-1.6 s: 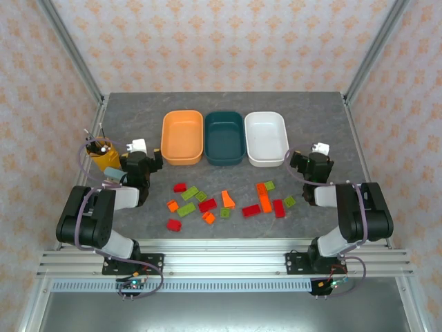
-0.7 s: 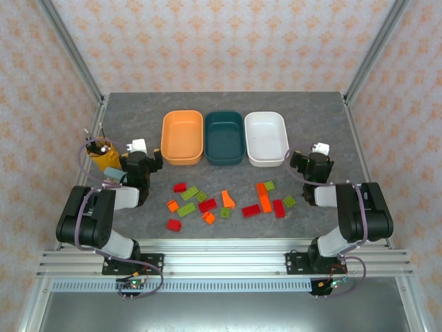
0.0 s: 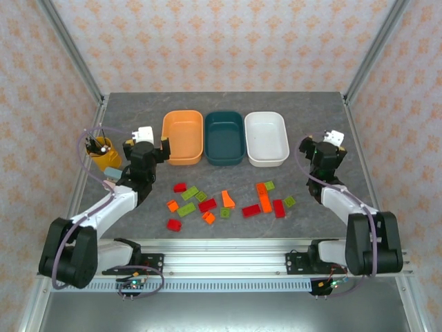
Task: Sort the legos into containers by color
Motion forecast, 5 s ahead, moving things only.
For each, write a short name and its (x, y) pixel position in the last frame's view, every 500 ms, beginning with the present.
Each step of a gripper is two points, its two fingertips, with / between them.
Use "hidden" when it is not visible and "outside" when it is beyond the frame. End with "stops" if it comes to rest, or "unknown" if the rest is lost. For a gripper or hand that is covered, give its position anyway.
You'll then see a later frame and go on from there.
small green lego brick: (289, 201) (289, 201) (289, 201) (289, 201) (286, 196) (275, 164) (265, 140) (262, 145) hidden (262, 145) (262, 145)
robot's left gripper: (134, 141)/(161, 139) (125, 116)/(152, 102) (178, 165)/(204, 161) (200, 189)/(225, 190) (201, 189)/(226, 190) (196, 176)/(221, 172) (178, 159)/(201, 147) (164, 178)/(187, 167) (166, 190)/(188, 186) (171, 189)/(190, 186) (171, 189)/(187, 187)
robot's right gripper: (311, 137)/(335, 146) (333, 96)/(353, 118) (302, 177)/(319, 192) (287, 199)/(301, 212) (284, 198)/(293, 207) (281, 163)/(287, 168) (261, 139)/(268, 143) (258, 134)/(271, 141) (245, 165)/(260, 170) (244, 172)/(259, 177) (244, 172)/(259, 177)

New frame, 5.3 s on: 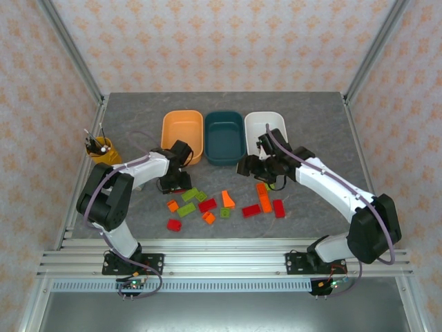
small red lego brick: (178, 189) (178, 188) hidden (182, 141) stops
small orange lego brick: (261, 188) (261, 188) (261, 188) (261, 188) (261, 188) (261, 188) (261, 188) (255, 181) (240, 162) (225, 144) (222, 138)
robot's left gripper: (173, 191)/(186, 189) (173, 190)/(184, 188) (177, 140)/(188, 137) (176, 143)/(188, 140) (172, 131)/(189, 124) (166, 145)/(186, 135) (180, 190)/(200, 182) (184, 189)/(203, 181) (181, 172)/(200, 164) (169, 168)/(189, 158) (158, 192)/(178, 182)
robot's right gripper: (240, 171)/(254, 176) (230, 167)/(243, 172) (227, 141)/(239, 148) (227, 136)/(240, 144) (246, 146)/(261, 153) (261, 180)/(278, 183) (257, 195)/(272, 196) (255, 190)/(265, 191) (247, 177)/(253, 177) (218, 138)/(226, 139) (214, 131)/(228, 133)

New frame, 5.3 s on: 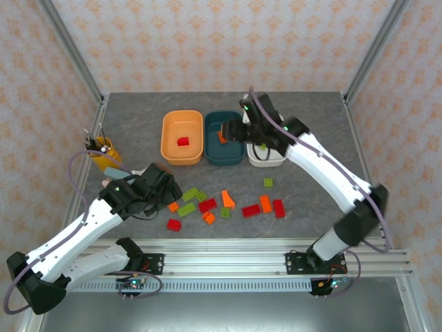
small red lego brick: (174, 225) (174, 225) (174, 225) hidden hidden (178, 155) (178, 156) hidden (178, 156) stops
small green lego brick: (268, 183) hidden hidden (268, 183) (268, 183) (268, 183) (268, 183) (268, 182) (267, 174) (264, 144) (261, 155)
robot's left gripper: (158, 203)/(176, 193) (161, 228)/(183, 222) (166, 227)/(183, 227) (173, 209)/(184, 209) (174, 151)/(184, 150) (170, 157)/(183, 156) (170, 140)/(189, 136) (177, 168)/(196, 162) (171, 175)/(188, 167) (180, 167)/(197, 159) (171, 174)/(189, 165)
robot's right gripper: (226, 131)/(241, 132) (228, 197)/(245, 196) (226, 196)/(242, 196) (227, 182)/(243, 182) (238, 137)/(252, 143) (251, 145)/(268, 152) (261, 179)/(278, 181) (263, 185)/(274, 185) (263, 176)/(270, 177) (262, 144)/(268, 145) (257, 150)/(270, 153)

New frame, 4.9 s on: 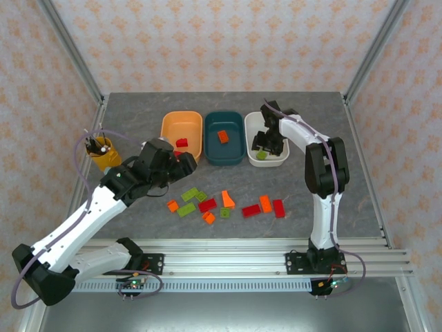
small orange lego brick: (173, 205) (173, 205) (172, 205) (171, 204) (190, 183) (215, 159) (218, 154) stops
robot's left gripper: (175, 171)/(192, 162) (166, 198)/(182, 189) (168, 210)/(181, 201) (169, 209)/(176, 204) (194, 154)/(202, 152) (215, 153)/(223, 152) (213, 149)/(227, 147) (190, 152)/(208, 146) (169, 189)/(186, 181) (171, 188)/(189, 180) (177, 188)/(195, 181)
robot's right gripper: (257, 151)/(270, 154) (241, 140)/(255, 140) (229, 177)/(242, 177) (228, 176)/(242, 175) (253, 149)/(267, 155) (262, 145)/(276, 153) (271, 166)/(287, 174) (263, 177)/(278, 180) (257, 199)/(271, 197) (260, 200)/(271, 199) (261, 200)/(268, 199)

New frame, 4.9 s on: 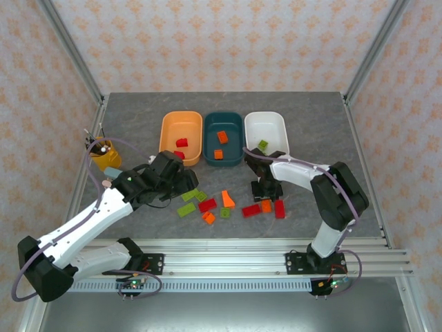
long orange lego brick: (266, 203) (247, 174) (231, 149) stops
long red lego brick: (207, 205) (207, 205) (207, 205) (207, 205) (207, 205) (207, 205) (207, 205) (207, 205) (208, 206) (209, 207) (206, 189)
robot's left gripper: (176, 188)/(193, 181) (178, 176)/(196, 168) (175, 169)/(193, 161) (178, 173)/(196, 165) (189, 196)/(208, 189) (198, 208)/(218, 201) (200, 208)/(219, 202) (201, 203)/(219, 197) (197, 203)/(218, 198) (200, 207)/(219, 197) (205, 209)/(215, 201)
robot's right gripper: (261, 200)/(269, 199) (250, 166)/(256, 166) (229, 144)/(235, 144) (222, 137)/(234, 138) (237, 152)/(253, 153) (242, 189)/(261, 189) stops

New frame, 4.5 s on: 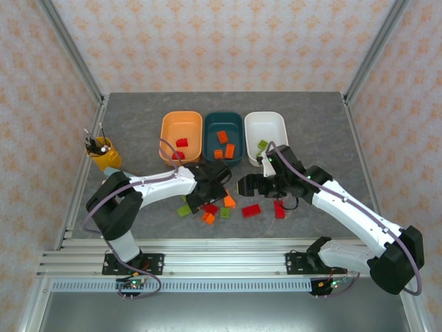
long red lego brick: (209, 207) (206, 189) (203, 171) (198, 158) (191, 153) (195, 151) stops
small green lego brick: hidden hidden hidden (200, 195) (200, 195) (200, 195) hidden hidden hidden hidden (275, 149)
robot's left gripper: (200, 207)/(219, 197) (205, 209)/(215, 201) (209, 195)/(216, 191) (183, 141)/(191, 138) (185, 147)/(193, 147) (180, 145)/(195, 145) (154, 162)/(175, 154) (139, 200)/(158, 186) (139, 200)/(158, 186) (164, 187)/(184, 176) (192, 175)/(214, 168)
robot's right gripper: (240, 189)/(258, 190) (240, 189)/(258, 190) (241, 185)/(259, 186) (234, 146)/(250, 150) (231, 141)/(246, 146) (232, 150)/(249, 154) (199, 192)/(216, 183) (196, 202)/(209, 194) (200, 197)/(208, 192) (233, 159)/(241, 157) (272, 149)/(280, 150)

